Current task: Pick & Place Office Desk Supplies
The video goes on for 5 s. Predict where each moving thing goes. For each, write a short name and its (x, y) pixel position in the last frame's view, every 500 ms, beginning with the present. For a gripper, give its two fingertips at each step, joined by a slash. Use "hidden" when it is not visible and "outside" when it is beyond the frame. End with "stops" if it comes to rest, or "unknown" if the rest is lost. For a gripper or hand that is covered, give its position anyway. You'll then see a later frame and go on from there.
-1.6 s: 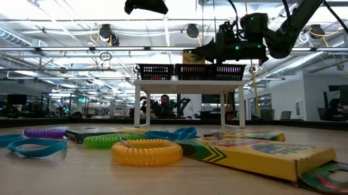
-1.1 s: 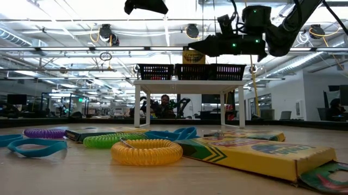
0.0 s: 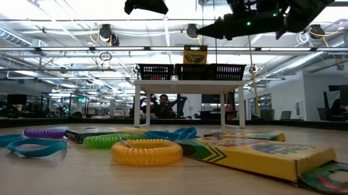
yellow Crayola crayon box: (105, 134) (105, 134) (105, 134) (105, 134) (105, 134) (105, 134) (105, 134) (107, 134) (109, 133) (108, 131) (103, 125)
robot's left gripper: (167, 13)/(167, 12) (167, 13)/(168, 11) (167, 12)/(168, 11) (167, 12)/(168, 11) (167, 12)/(168, 11) (159, 19)/(160, 18) (126, 74)/(126, 73) (106, 111)/(105, 110) (104, 127)/(97, 130) (89, 132)/(83, 133) (93, 126)/(89, 125)
robot's right gripper: (198, 32)/(199, 32) (200, 21)/(199, 24) (193, 49)/(193, 49) (197, 55)/(197, 55) (199, 54)/(199, 54) (214, 22)/(214, 22) (235, 32)/(235, 32) (237, 32)/(237, 33) (237, 35)/(236, 35) stops

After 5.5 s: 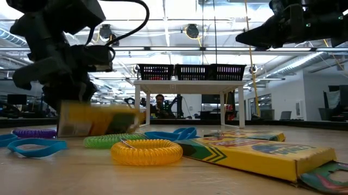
yellow Crayola crayon box: (98, 120) (98, 130) (99, 134) (102, 134) (107, 135) (113, 125) (114, 127) (117, 133) (120, 133) (135, 126) (151, 120)
robot's left gripper: (91, 132)/(88, 133) (93, 134)/(89, 135) (110, 112)/(107, 111) (110, 133)/(108, 134) (114, 134)/(112, 135) (116, 134)/(116, 134) (116, 135)/(116, 135) (119, 116)/(118, 116) (119, 127)/(118, 126) (124, 137)/(123, 137) (133, 142)/(133, 142)
robot's right gripper: (237, 38)/(236, 40) (223, 60)/(220, 63) (218, 59)/(215, 62) (220, 62)/(217, 65) (222, 68)/(217, 71) (222, 70)/(216, 72) (224, 84)/(218, 86) (207, 100)/(198, 101) (189, 100)/(180, 99) (190, 110)/(181, 107) (188, 115)/(181, 111)

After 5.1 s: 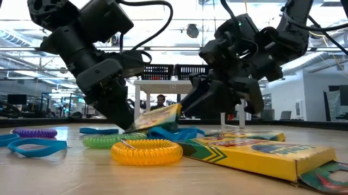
yellow Crayola crayon box: (154, 119) (152, 117) (153, 114) (154, 114) (167, 94) (181, 75) (193, 44) (203, 10) (210, 1) (212, 1) (207, 1)
yellow Crayola crayon box: (246, 136) (236, 137) stops
orange coil keychain: (147, 152) (124, 157) stops
robot's left gripper: (133, 142)/(133, 142) (138, 139)/(138, 139) (138, 139)/(138, 139) (138, 139)/(138, 139) (138, 139)/(138, 139) (145, 134)/(145, 134) (176, 102)/(177, 101) (199, 55)/(199, 46) (202, 31)/(197, 5) (215, 8)/outside (218, 11)/outside
robot's right gripper: (185, 111)/(179, 108) (168, 133)/(163, 128) (163, 109)/(160, 105) (164, 109)/(159, 103) (164, 110)/(164, 109) (177, 86)/(177, 86) (187, 42)/(187, 42) (200, 14)/(200, 14) outside outside outside

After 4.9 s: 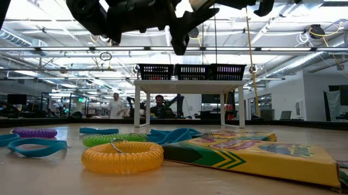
yellow Crayola crayon box: (207, 1) (209, 3) (213, 6) (209, 34) (204, 30) (203, 31) (203, 33) (203, 33) (204, 36) (205, 35) (205, 26)
robot's left gripper: (218, 10)/outside (217, 5)/outside (217, 12)/(216, 7) (212, 51)/(212, 49) (205, 47)/(206, 46) (204, 50)/(205, 49) (203, 50)/(205, 49) (203, 51)/(204, 50) (203, 52)/(204, 51) (203, 51)/(205, 49) (204, 48)/(207, 43)
robot's right gripper: outside outside (205, 13)/(205, 12) (217, 13)/(216, 18) outside/(215, 12) outside/(213, 13) (213, 5)/(209, 15) (210, 4)/(210, 5) (213, 10)/(213, 11) (213, 11)/(213, 12) (208, 3)/(208, 3)

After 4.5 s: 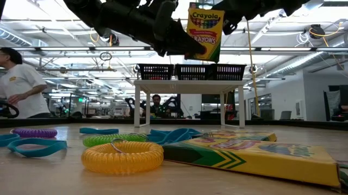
yellow Crayola crayon box: (205, 35) (205, 26) (205, 17) (202, 16) (195, 21) (194, 42) (193, 59) (193, 60) (193, 62) (194, 64) (193, 66)
robot's left gripper: (203, 51)/(205, 49) (204, 48)/(207, 43) (196, 51)/(203, 41) (165, 30)/(168, 19) (158, 45)/(160, 36) stops
robot's right gripper: (213, 11)/(213, 12) (208, 3)/(208, 3) outside outside (204, 5)/(204, 5) (197, 38)/(197, 38) (197, 44)/(197, 44) (198, 47)/(198, 47) (198, 53)/(198, 53) (198, 49)/(198, 49) (200, 46)/(200, 46)

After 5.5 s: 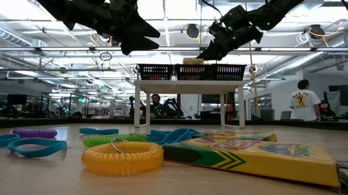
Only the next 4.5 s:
blue rubber band: (99, 131) (99, 131) (99, 131) (99, 131) (99, 131) (99, 131) (99, 131) (100, 131) (102, 132) (117, 116)
robot's left gripper: (159, 46)/(160, 35) (159, 46)/(160, 35) (159, 46)/(161, 33) (159, 46)/(161, 34) (159, 47)/(161, 33) (137, 66)/(135, 53) (113, 117)/(113, 119) (106, 138)/(107, 144) (106, 143)/(106, 143) (130, 113)/(130, 113)
robot's right gripper: (197, 59)/(197, 59) (192, 55)/(193, 54) (200, 27)/(199, 28) (235, 16)/(229, 24) (256, 45)/(246, 54) (256, 58)/(246, 66) stops

